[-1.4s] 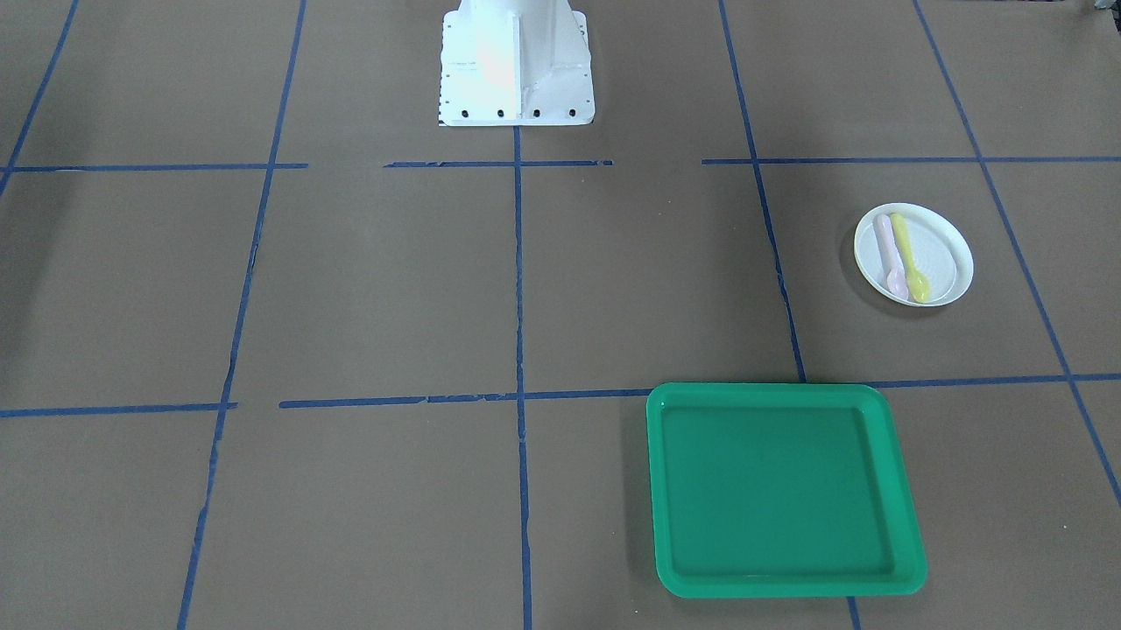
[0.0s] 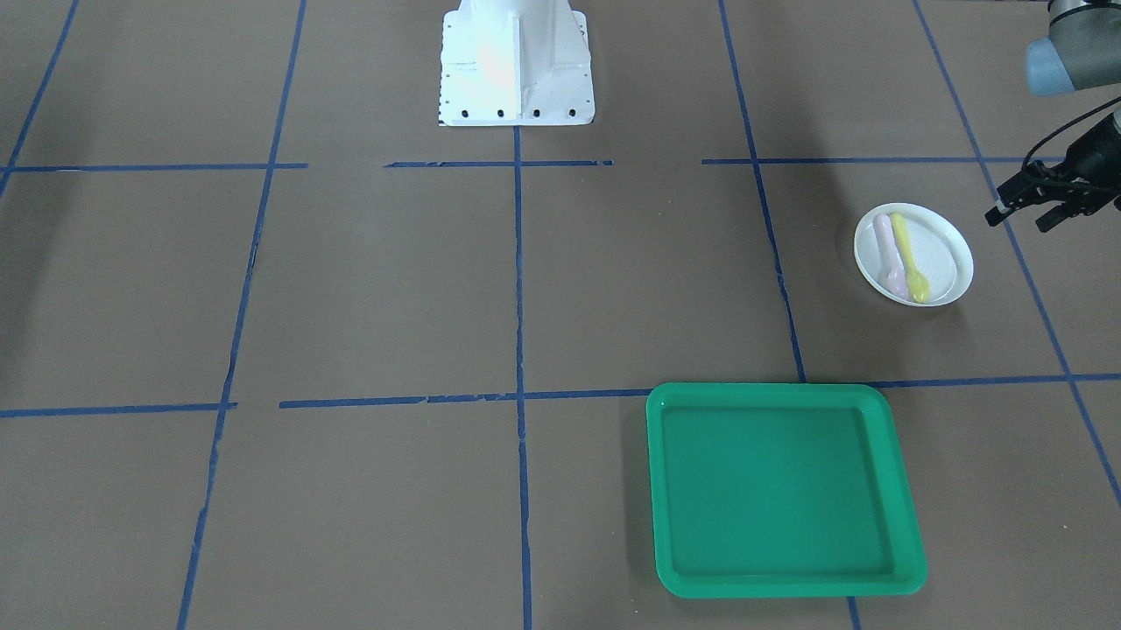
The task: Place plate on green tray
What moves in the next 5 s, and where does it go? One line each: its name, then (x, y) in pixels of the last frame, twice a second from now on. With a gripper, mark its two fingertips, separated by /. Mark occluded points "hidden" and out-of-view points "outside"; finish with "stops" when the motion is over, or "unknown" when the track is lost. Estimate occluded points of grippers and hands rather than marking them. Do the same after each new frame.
white plate: (913, 256) (913, 256) (913, 256) (913, 256) (913, 256) (913, 256) (909, 256) (902, 257) (879, 251) (848, 280) (810, 362)
yellow spoon: (909, 257) (909, 257) (909, 257) (909, 257) (909, 257) (909, 257) (906, 258) (898, 260) (876, 256) (845, 284) (808, 365)
pink spoon: (890, 256) (890, 256) (890, 256) (890, 256) (890, 256) (890, 256) (886, 256) (879, 259) (855, 255) (822, 286) (785, 370)
robot's left gripper: (1037, 228)/(989, 223) (1017, 237)/(970, 236) (990, 242)/(945, 244) (977, 247)/(935, 248) (973, 248)/(933, 248) (969, 249)/(933, 250) (963, 252)/(934, 253) (948, 254)/(945, 254) (933, 248)/(931, 247) (900, 264)/(899, 264) (859, 338)/(857, 338)

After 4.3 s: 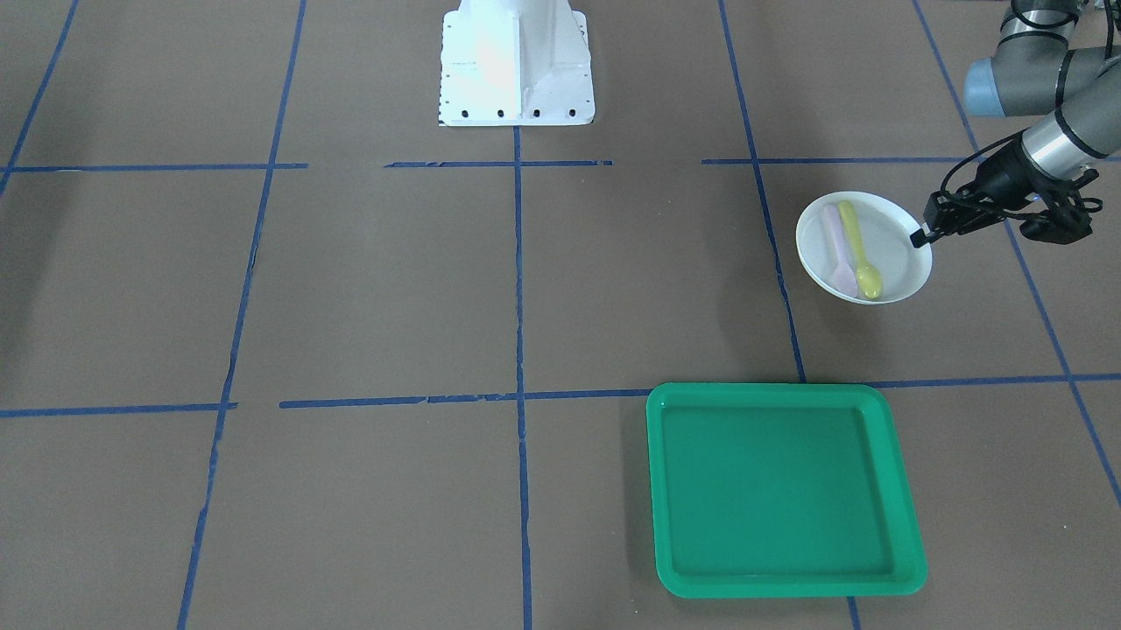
white plate: (864, 247) (826, 329) (805, 414) (819, 488) (828, 509) (820, 507) (812, 505) stops
yellow spoon: (860, 252) (823, 332) (804, 415) (817, 490) (824, 511) (821, 508) stops
pink spoon: (837, 252) (800, 336) (781, 422) (794, 498) (803, 520) (798, 518) (792, 516) stops
robot's left gripper: (915, 245)/(914, 245) (876, 299)/(875, 299) (855, 394)/(854, 394) (881, 463)/(880, 463) (885, 479)/(884, 479) (891, 461)/(862, 469) (948, 416)/(899, 423) (1044, 338)/(995, 331) (1107, 241)/(1052, 227) outside outside

